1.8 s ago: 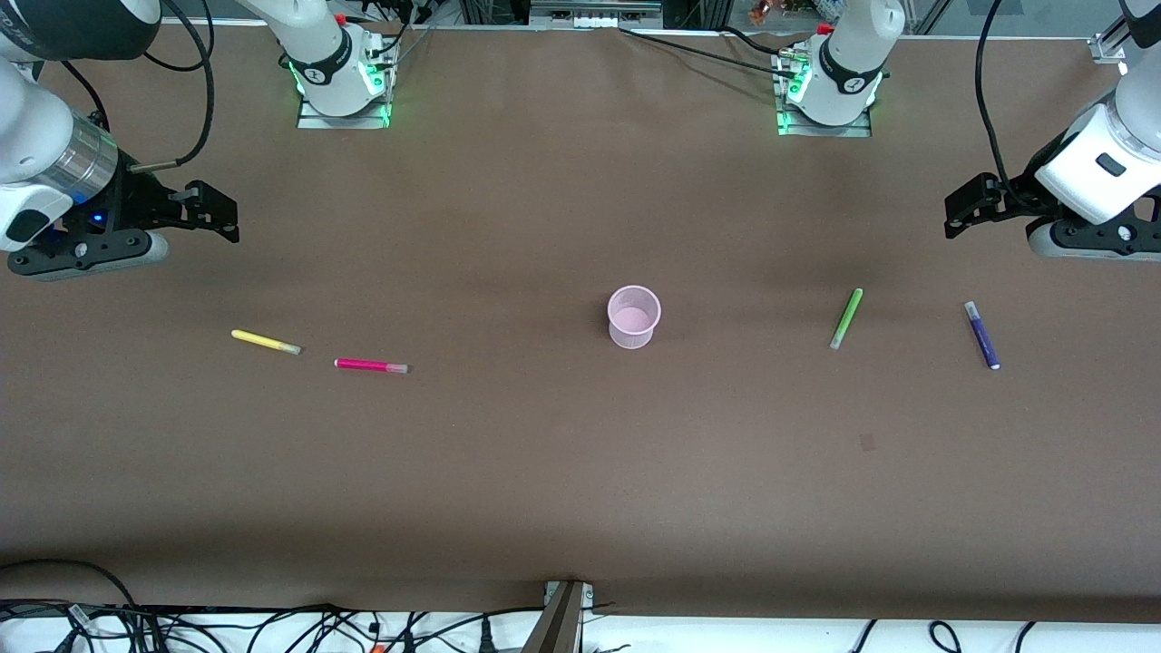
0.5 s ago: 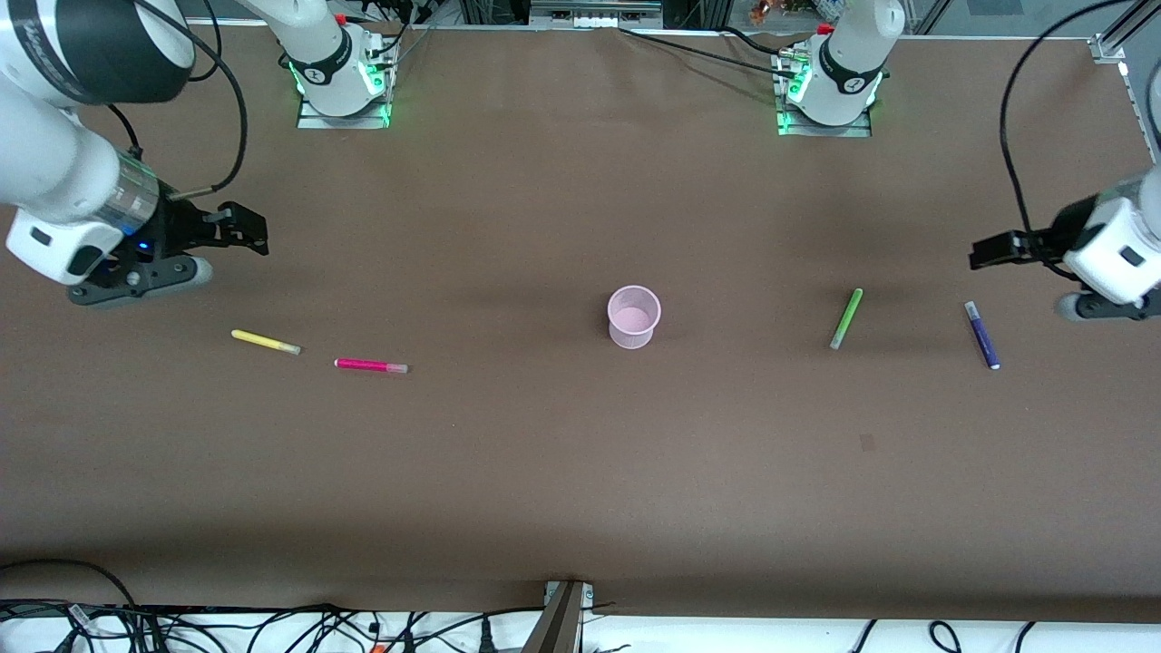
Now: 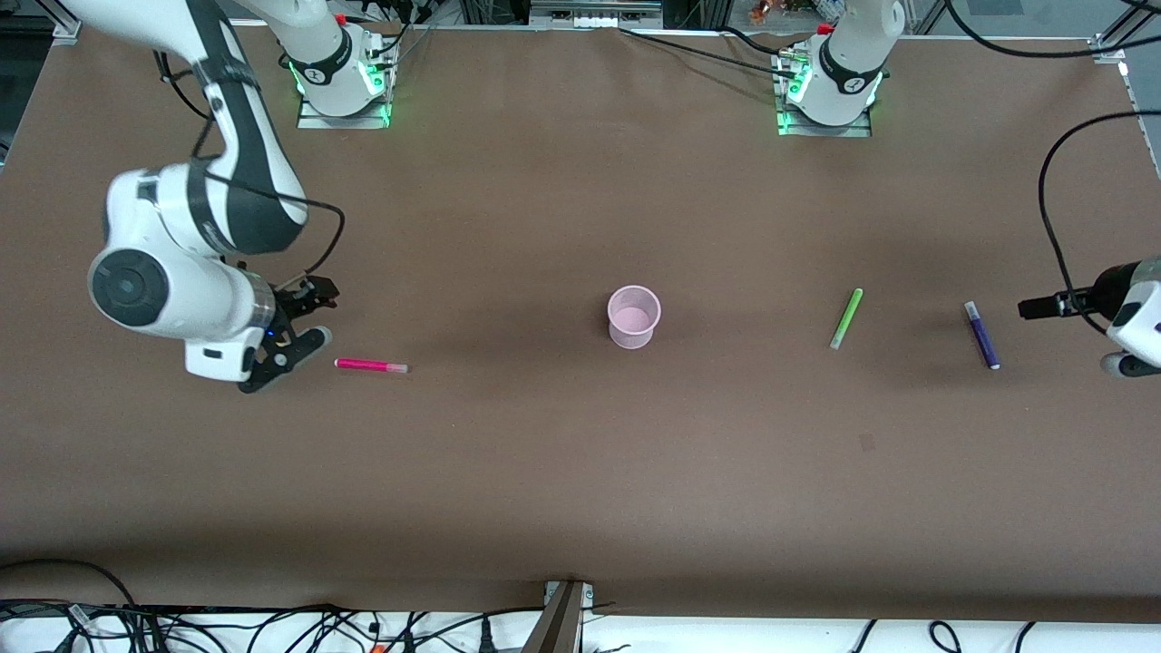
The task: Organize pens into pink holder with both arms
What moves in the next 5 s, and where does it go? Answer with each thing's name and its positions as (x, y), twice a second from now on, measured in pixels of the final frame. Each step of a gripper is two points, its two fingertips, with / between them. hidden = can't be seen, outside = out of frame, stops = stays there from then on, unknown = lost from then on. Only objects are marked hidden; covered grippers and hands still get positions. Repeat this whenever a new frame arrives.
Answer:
pink pen: (372, 366) (372, 366) (376, 362) (381, 357) (386, 352) (398, 337) (406, 321) (415, 310) (423, 301) (431, 297) (450, 296)
purple pen: (981, 336) (981, 336) (981, 332) (980, 329) (980, 325) (899, 320) (793, 318) (675, 323) (629, 314) stops
robot's left gripper: (1022, 308)/(1084, 299) (998, 353)/(1050, 351) (976, 365)/(1017, 364) (982, 362)/(991, 362) (979, 355)/(989, 355) (889, 353)/(898, 358) (773, 337)/(777, 346) (653, 328)/(655, 338) (608, 312)/(609, 323) (597, 298)/(596, 311) (609, 281)/(606, 330)
robot's right gripper: (280, 337)/(328, 305) (319, 386)/(352, 345) (336, 387)/(359, 352) (344, 373)/(352, 362) (365, 335)/(371, 330) (386, 313)/(394, 310) (399, 294)/(406, 293) (411, 282)/(417, 284) (420, 274)/(425, 278) (432, 270)/(437, 277) (444, 271)/(448, 280)

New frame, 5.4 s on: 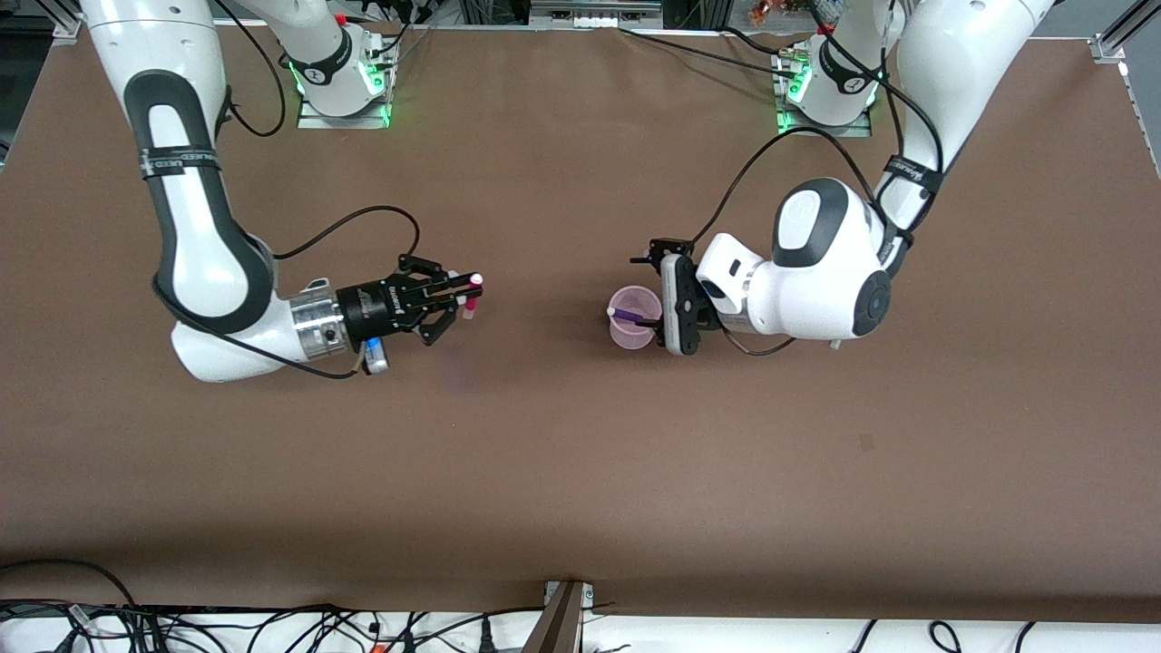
pink pen: (473, 296) (535, 296) (598, 289) (655, 284) (655, 291) (645, 305) (639, 316) stops
robot's left gripper: (637, 263)/(642, 319) (741, 262)/(763, 314) (856, 227)/(900, 276) (968, 225)/(1034, 265) (983, 253)/(1064, 273) (974, 245)/(1050, 243) (969, 230)/(1046, 231) (972, 231)/(1048, 232) (964, 230)/(1040, 232) stops
robot's right gripper: (481, 278)/(484, 288) (544, 284)/(547, 294) (633, 280)/(634, 290) (669, 273)/(669, 282) (672, 280)/(673, 290) (669, 275)/(670, 301) (653, 273)/(661, 319) (606, 292)/(621, 333) (481, 269)/(514, 300) (312, 243)/(355, 255) (231, 230)/(291, 230)

